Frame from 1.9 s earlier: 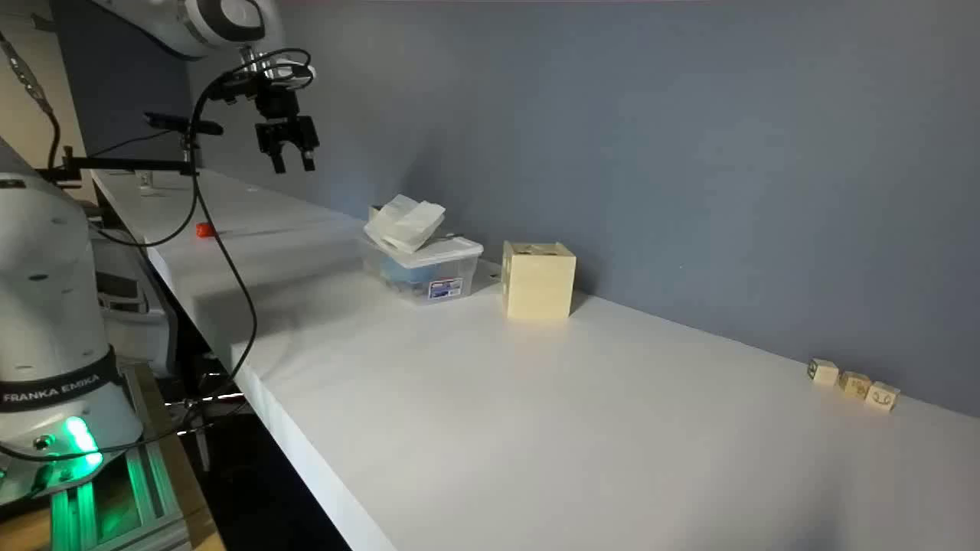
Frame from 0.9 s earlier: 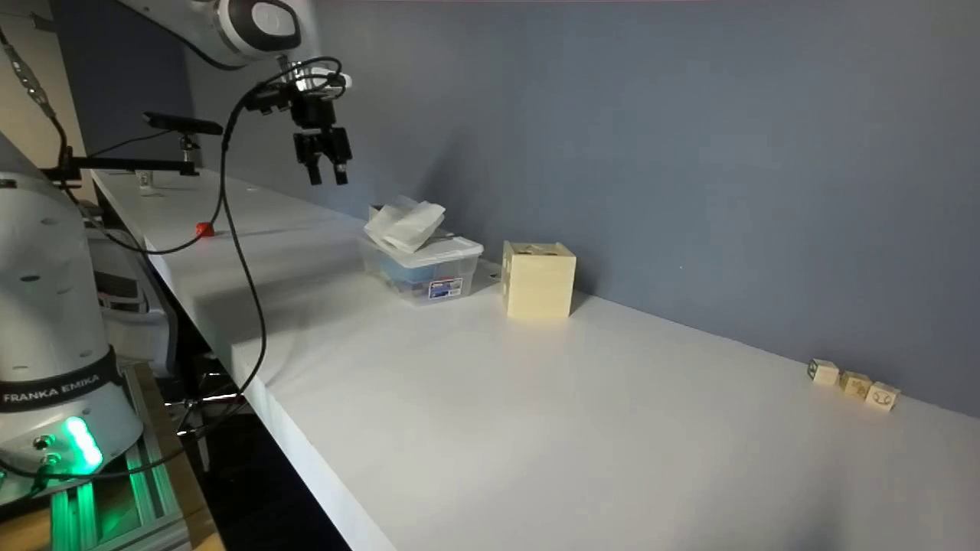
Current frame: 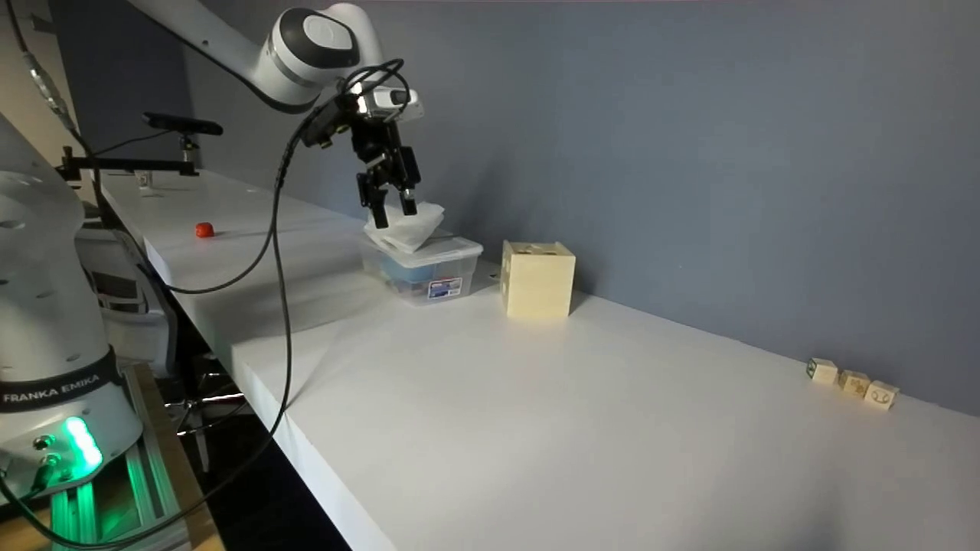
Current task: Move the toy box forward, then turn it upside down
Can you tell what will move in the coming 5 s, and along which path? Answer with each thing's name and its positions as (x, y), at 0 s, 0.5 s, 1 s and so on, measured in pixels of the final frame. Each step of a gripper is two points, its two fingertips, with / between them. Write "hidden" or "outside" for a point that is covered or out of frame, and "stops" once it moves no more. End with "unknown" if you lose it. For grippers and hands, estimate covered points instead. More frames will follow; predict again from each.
gripper: (411, 213)/(385, 226) (407, 213)/(384, 226) (448, 200)/(426, 214) (506, 210)/(470, 212) (510, 213)/(473, 209) (518, 214)/(479, 213) (527, 231)/(487, 233) (534, 235)/(496, 238) (528, 242)/(491, 245) (525, 258)/(490, 259) (520, 262)/(505, 263)

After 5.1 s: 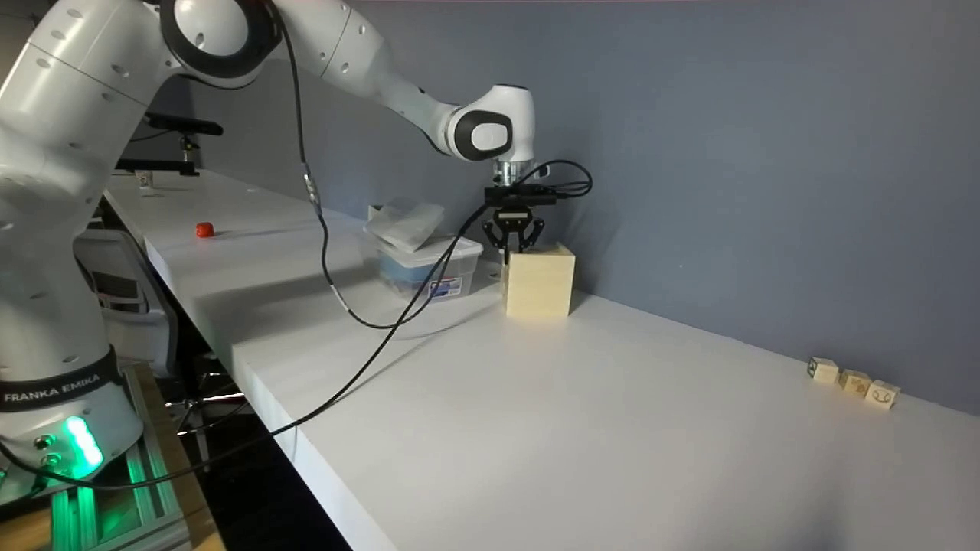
wooden shape-sorter toy box: (537, 280) (533, 282) (531, 286) (497, 284) (482, 311) (500, 333) (504, 332) stops
gripper: (519, 262)/(506, 263) (514, 266)/(502, 267) (514, 269)/(501, 271) (477, 268)/(465, 273) (453, 305)/(438, 310) (470, 311)/(453, 313) (508, 263)/(467, 259) (528, 223)/(481, 219) (510, 235)/(469, 233) (482, 248)/(449, 247) (476, 262)/(452, 261)

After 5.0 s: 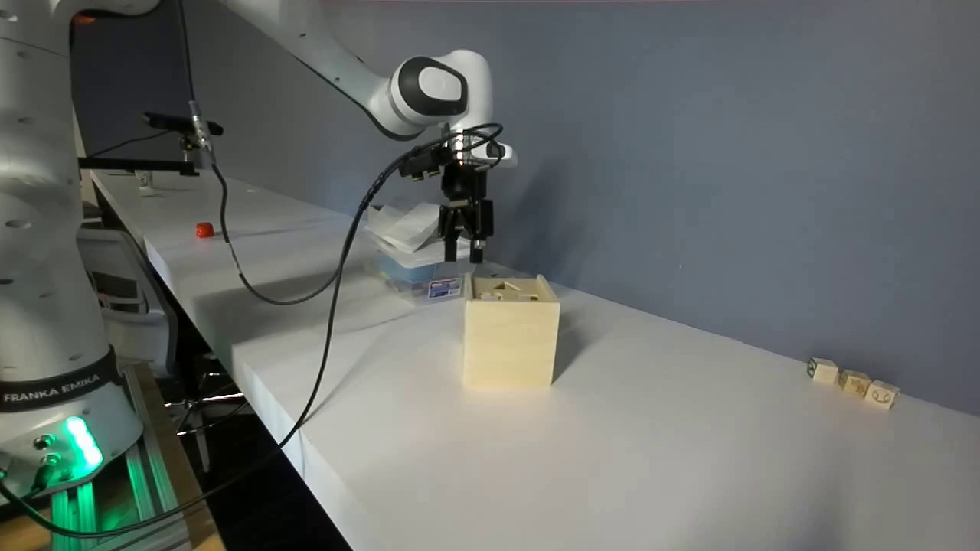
wooden shape-sorter toy box: (511, 329) (511, 329) (511, 329) (511, 329) (512, 330) (513, 332) (512, 333) (512, 333) (511, 334) (521, 329) (531, 292)
gripper: (476, 262)/(452, 261) (485, 254)/(463, 261) (497, 242)/(477, 264) (500, 256)/(483, 280) (493, 263)/(475, 291) (495, 269)/(477, 299) (502, 261)/(485, 294) (498, 271)/(480, 304) (496, 269)/(477, 305) (505, 280)/(492, 300) (522, 255)/(518, 259)

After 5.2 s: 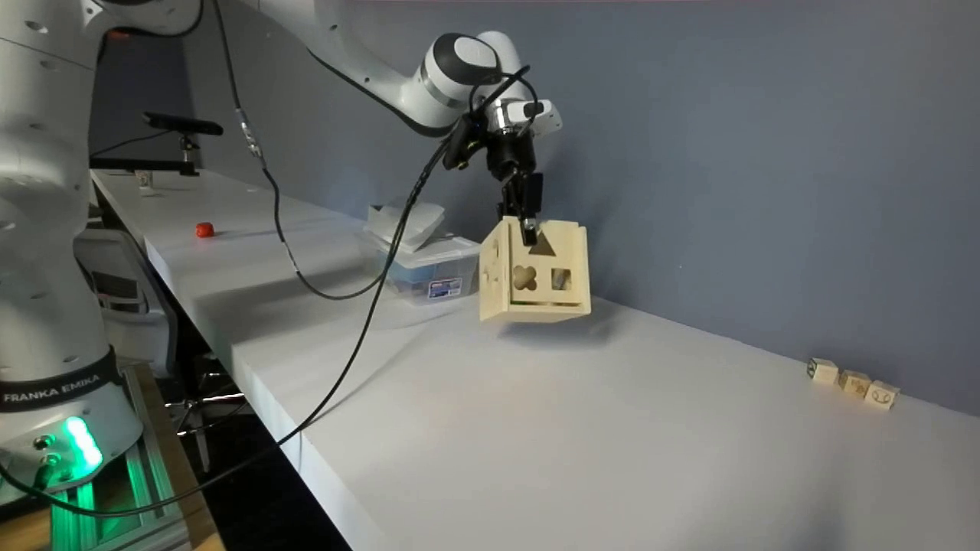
wooden shape-sorter toy box: (534, 271) (534, 279) (531, 287) (521, 294) (510, 300) (505, 302) (501, 305) stops
gripper: (530, 243)/(525, 247) (541, 267)/(536, 267) (525, 277)/(521, 273) (498, 280)/(494, 275) (519, 288)/(512, 285) (512, 279)/(505, 277) (518, 276)/(498, 271) (531, 256)/(498, 250) (529, 265)/(495, 255) (523, 280)/(489, 266) (527, 283)/(493, 269)

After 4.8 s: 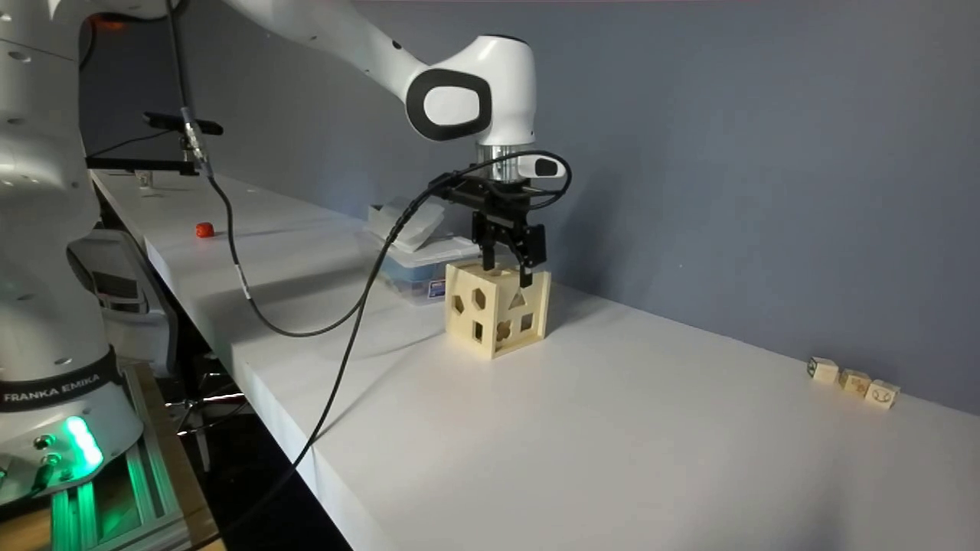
gripper: (524, 285)/(490, 271) (525, 284)/(491, 270) (524, 288)/(493, 274) (525, 285)/(508, 273) (520, 267)/(503, 259) (514, 276)/(493, 267) (515, 283)/(495, 273) (522, 285)/(502, 275) (524, 289)/(504, 279) (513, 299)/(498, 290) (499, 296)/(491, 287)

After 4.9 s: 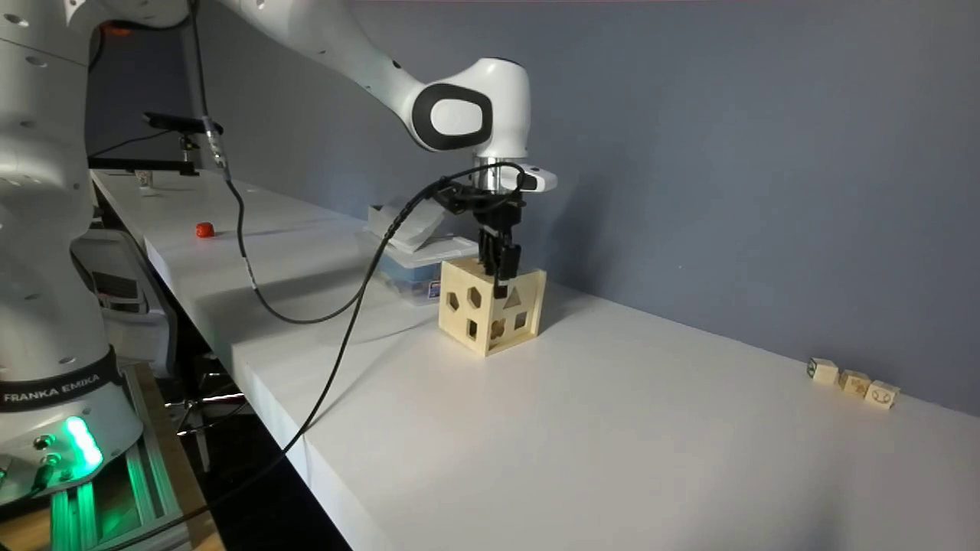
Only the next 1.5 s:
wooden shape-sorter toy box: (492, 305) (504, 298) (507, 295) (527, 288)
gripper: (500, 297)/(492, 288) (511, 291)/(504, 283) (502, 286)/(500, 279) (507, 264)/(514, 261)

